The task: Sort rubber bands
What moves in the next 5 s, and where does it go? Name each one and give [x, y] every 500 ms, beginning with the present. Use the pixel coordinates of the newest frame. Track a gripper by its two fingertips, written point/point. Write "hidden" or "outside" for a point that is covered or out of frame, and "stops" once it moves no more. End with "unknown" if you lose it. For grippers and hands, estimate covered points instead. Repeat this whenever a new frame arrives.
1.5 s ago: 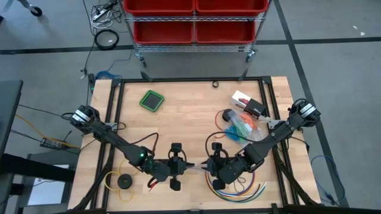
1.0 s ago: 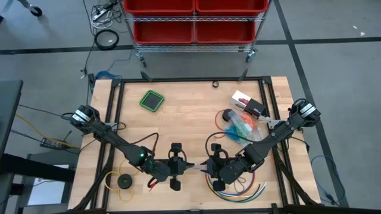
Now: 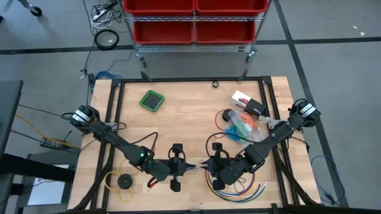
clear plastic bag: [199, 167] [198, 164] [197, 161] stops
robot's left gripper: [195, 166]/[195, 166] [196, 168]/[196, 168] [192, 159]/[193, 166] [195, 161]/[194, 169] [195, 153]/[194, 160] [194, 152]/[192, 158] [197, 153]/[196, 154] [194, 154]/[194, 154] stops
robot's right gripper: [201, 166]/[201, 164] [201, 165]/[201, 165] [201, 159]/[201, 159] [199, 155]/[199, 155] [197, 155]/[197, 155] [196, 155]/[196, 155] [197, 155]/[197, 155] [198, 156]/[198, 156] [198, 159]/[199, 156] stops

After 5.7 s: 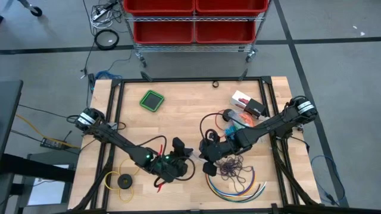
clear plastic bag: [197, 160] [197, 160] [197, 160] [198, 160] [197, 160] [198, 170] [196, 173] stops
robot's left gripper: [193, 150]/[193, 152] [193, 154]/[192, 159] [195, 154]/[194, 158] [195, 157]/[195, 160] [195, 156]/[195, 156] [194, 159]/[194, 159] [191, 159]/[191, 159] [185, 159]/[185, 159] [187, 160]/[187, 160] [188, 153]/[188, 158] [183, 157]/[184, 163]
robot's right gripper: [200, 157]/[200, 157] [199, 156]/[199, 156] [199, 156]/[199, 156] [199, 156]/[199, 156] [198, 155]/[198, 155] [197, 152]/[197, 152] [198, 156]/[198, 156] [199, 159]/[199, 159] [199, 162]/[199, 161] [201, 159]/[201, 156] [198, 165]/[198, 162]

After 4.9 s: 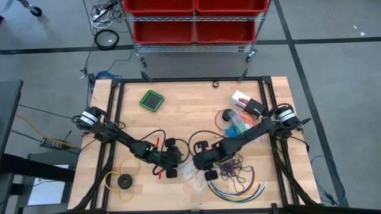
clear plastic bag: [194, 174] [194, 174] [194, 173] [194, 173] [194, 172] [195, 172] [195, 172] [195, 170] [195, 167] [194, 164] [192, 161]
robot's left gripper: [184, 155]/[184, 161] [185, 158]/[185, 164] [190, 160]/[190, 166] [191, 162]/[191, 162] [190, 158]/[191, 161] [191, 158]/[191, 161] [191, 158]/[191, 161] [191, 156]/[191, 159] [194, 157]/[194, 161] [189, 152]/[188, 157] [192, 157]/[191, 163]
robot's right gripper: [199, 166]/[199, 162] [195, 165]/[195, 162] [197, 168]/[196, 166] [193, 163]/[193, 163] [195, 159]/[195, 158] [198, 169]/[198, 163] [197, 163]/[197, 162] [201, 166]/[201, 166] [199, 165]/[199, 165] [198, 164]/[198, 164] [195, 160]/[195, 160]

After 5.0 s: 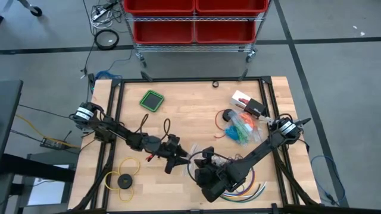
clear plastic bag: [192, 161] [192, 162] [189, 161] [186, 160] [184, 160] stops
robot's left gripper: [192, 157]/[191, 163] [190, 162]/[189, 163] [187, 164]/[187, 164] [183, 159]/[183, 159] stops
robot's right gripper: [195, 160]/[195, 160] [194, 162]/[194, 162] [191, 165]/[191, 164] [193, 162]/[193, 160] [189, 163]/[190, 159] [190, 162]/[191, 158] [189, 162]/[190, 157] [187, 165]/[188, 159] [189, 164]/[190, 159] [187, 165]/[188, 159] [191, 164]/[192, 158]

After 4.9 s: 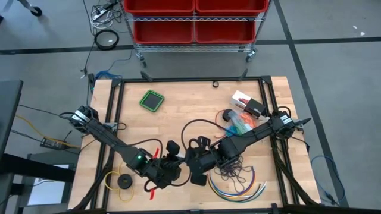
robot's left gripper: [185, 159]/[185, 159] [187, 158]/[187, 158] [187, 157]/[187, 157] [183, 158]/[183, 159] [184, 157]/[184, 157] [187, 158]/[187, 158] [187, 159]/[187, 159] [186, 157]/[186, 158] [187, 155]/[187, 155] [186, 154]/[186, 154] [186, 150]/[186, 155]
robot's right gripper: [190, 165]/[191, 159] [192, 164]/[193, 159] [197, 157]/[197, 157] [192, 163]/[193, 160] [188, 167]/[189, 160] [192, 166]/[193, 160] [192, 164]/[193, 159] [189, 165]/[190, 159] [190, 165]/[191, 161] [191, 162]/[191, 162] [193, 161]/[193, 161]

